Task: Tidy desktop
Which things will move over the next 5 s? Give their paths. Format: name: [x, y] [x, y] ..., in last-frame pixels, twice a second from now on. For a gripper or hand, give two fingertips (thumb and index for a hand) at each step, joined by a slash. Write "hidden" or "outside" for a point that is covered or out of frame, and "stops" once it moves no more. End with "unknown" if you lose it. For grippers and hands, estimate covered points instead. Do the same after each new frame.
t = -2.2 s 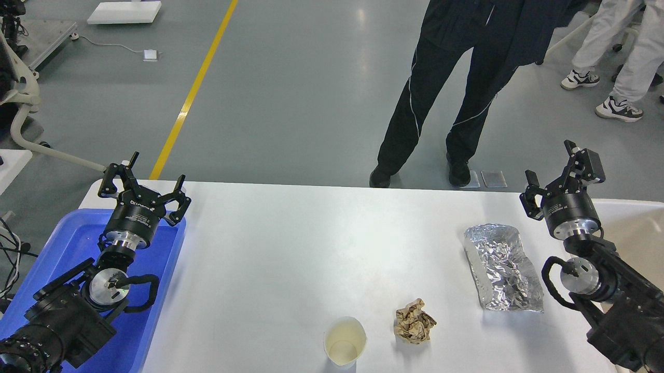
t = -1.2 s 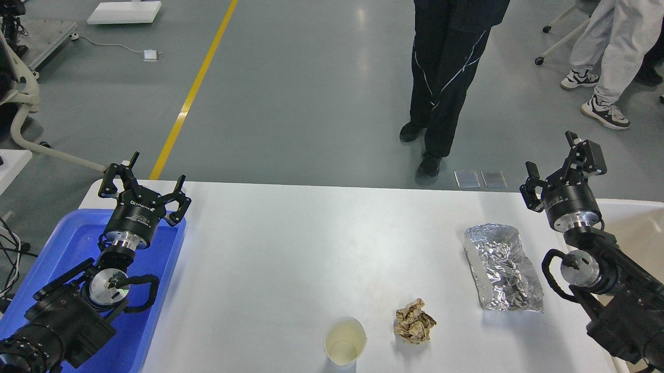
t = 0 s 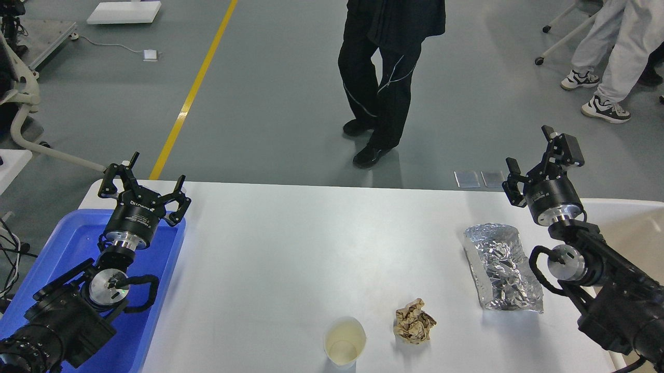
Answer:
white paper cup: [345, 344] [345, 344] [345, 344] [345, 344] [345, 344] [345, 344] [345, 344] [349, 343] [354, 326] [355, 285] [357, 219]
passerby's hand: outside outside outside outside [273, 10]/[276, 18] [252, 16]/[251, 25] outside outside outside [225, 27]/[230, 31] [254, 25]/[259, 29]
robot's right gripper: [555, 125]/[521, 153] [498, 113]/[490, 146] [419, 166]/[439, 179] [410, 253]/[437, 246] [360, 304]/[386, 284] [329, 330]/[355, 305] [332, 334]/[358, 311] [342, 330]/[345, 328] [348, 324]/[348, 324] [349, 281]/[349, 281] [351, 201]/[351, 201]

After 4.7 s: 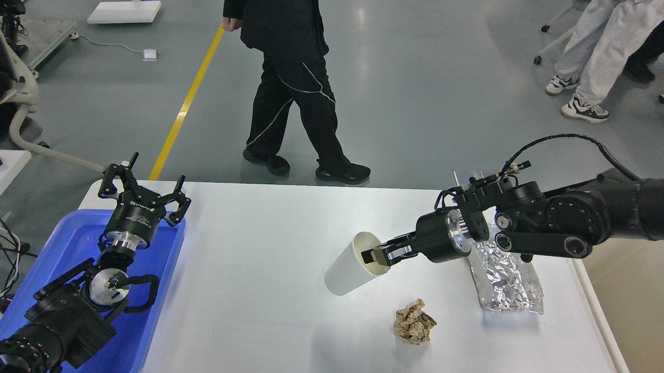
white paper cup: [356, 264] [358, 185] [421, 102] [558, 127] hidden hidden [647, 279] [644, 280] hidden hidden hidden
passerby's hand: [225, 27]/[230, 31] [275, 24]/[280, 28] [349, 4]/[355, 5] [401, 2]/[407, 5] [448, 4]/[455, 8] [496, 10]/[502, 14] [524, 5]/[530, 10] [533, 8]/[539, 12] [536, 8]/[542, 12] stops
robot's right gripper: [352, 251]/[352, 251] [356, 164]/[356, 164] [407, 100]/[407, 100] [587, 80]/[587, 80] outside outside outside [658, 279]/outside [660, 257]/outside outside outside/[646, 105]

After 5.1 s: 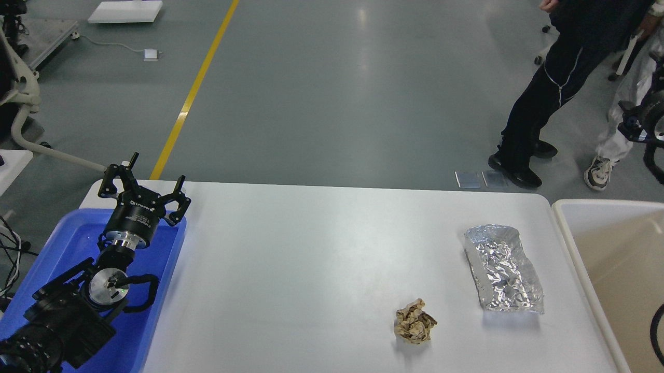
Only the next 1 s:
robot's right gripper: outside/[633, 93] [638, 61]/[592, 99] [601, 120]/[558, 148]

